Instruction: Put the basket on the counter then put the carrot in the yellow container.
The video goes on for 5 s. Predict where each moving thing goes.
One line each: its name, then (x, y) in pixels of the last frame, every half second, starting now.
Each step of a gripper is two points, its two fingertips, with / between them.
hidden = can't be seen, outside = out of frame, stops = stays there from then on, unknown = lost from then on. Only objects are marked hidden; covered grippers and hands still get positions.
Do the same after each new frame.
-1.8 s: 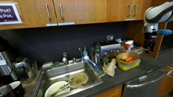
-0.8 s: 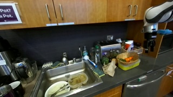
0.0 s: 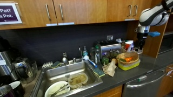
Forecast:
gripper: (140, 50)/(137, 51) (135, 51)/(133, 53) (134, 51)/(132, 53) (132, 52)/(131, 53) (132, 52)/(131, 54) (131, 53)/(130, 55) (129, 54)/(128, 55) (128, 55)/(128, 56) (128, 56)/(128, 57) stops

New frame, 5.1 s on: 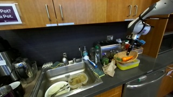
wicker basket: (126, 57) (126, 56) (129, 53) (137, 53) (146, 56) (147, 55) (148, 55) (150, 54) (150, 55) (149, 55) (147, 54)
orange carrot with green leaves: (125, 59) (126, 57) (129, 54) (135, 54) (145, 57) (146, 57) (147, 56) (148, 56) (148, 57) (147, 57) (145, 56)
gripper: (127, 55)/(127, 55) (128, 55)/(128, 55) (132, 52)/(132, 52) (138, 53)/(138, 53) (147, 54)/(147, 54) (149, 53)/(149, 53) (149, 53)/(149, 53) (149, 53)/(149, 53) (150, 54)/(150, 54) (149, 53)/(149, 53) (147, 53)/(147, 53)

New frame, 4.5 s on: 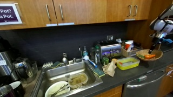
wicker basket: (149, 55) (147, 54) (145, 54) (143, 54) (142, 54) (141, 55) (140, 55) (140, 55) (140, 55) (142, 55) (143, 56)
orange carrot with green leaves: (148, 57) (145, 56) (143, 55) (141, 54) (139, 54) (138, 54) (137, 54) (136, 54) (137, 54) (138, 55) (139, 56)
gripper: (149, 53)/(149, 53) (147, 53)/(147, 53) (146, 52)/(146, 52) (146, 53)/(146, 53) (146, 54)/(146, 54) (146, 55)/(146, 55) (146, 55)/(145, 55) (145, 55)/(145, 55) (147, 54)/(147, 54) (149, 56)/(148, 56) (151, 57)/(151, 57)

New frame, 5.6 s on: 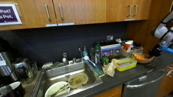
gripper: (149, 59)/(148, 59) (148, 59)/(147, 59) (149, 59)/(146, 59) (151, 59)/(144, 57) (150, 58)/(143, 56) (147, 56)/(140, 55) (146, 55)/(139, 55) (144, 55)/(138, 55) (140, 55)/(134, 55) (129, 53)/(125, 53) (127, 54)/(126, 53)

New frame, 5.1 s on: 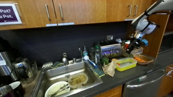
orange carrot with green leaves: (138, 59) (138, 59) (138, 59) (138, 59) (138, 59) (138, 59) (138, 59) (138, 59) (140, 58) (141, 56) (141, 56)
gripper: (128, 54)/(127, 53) (133, 54)/(130, 54) (138, 56)/(134, 57) (141, 58)/(137, 59) (142, 58)/(138, 59) (140, 58)/(137, 59) (138, 60)/(135, 60) (137, 60)/(135, 60) (137, 60)/(135, 60) (138, 58)/(136, 58) (138, 56)/(136, 57)

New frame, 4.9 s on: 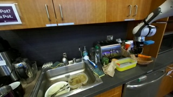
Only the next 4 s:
orange carrot with green leaves: (142, 56) (138, 56) (134, 57) (130, 58) (125, 60) (125, 62) (124, 63) stops
gripper: (138, 57)/(137, 57) (135, 57)/(134, 58) (130, 58)/(130, 60) (127, 59)/(128, 61) (124, 62)/(126, 63) (123, 62)/(125, 64) (122, 61)/(125, 63) (122, 59)/(126, 62) (124, 56)/(126, 60)

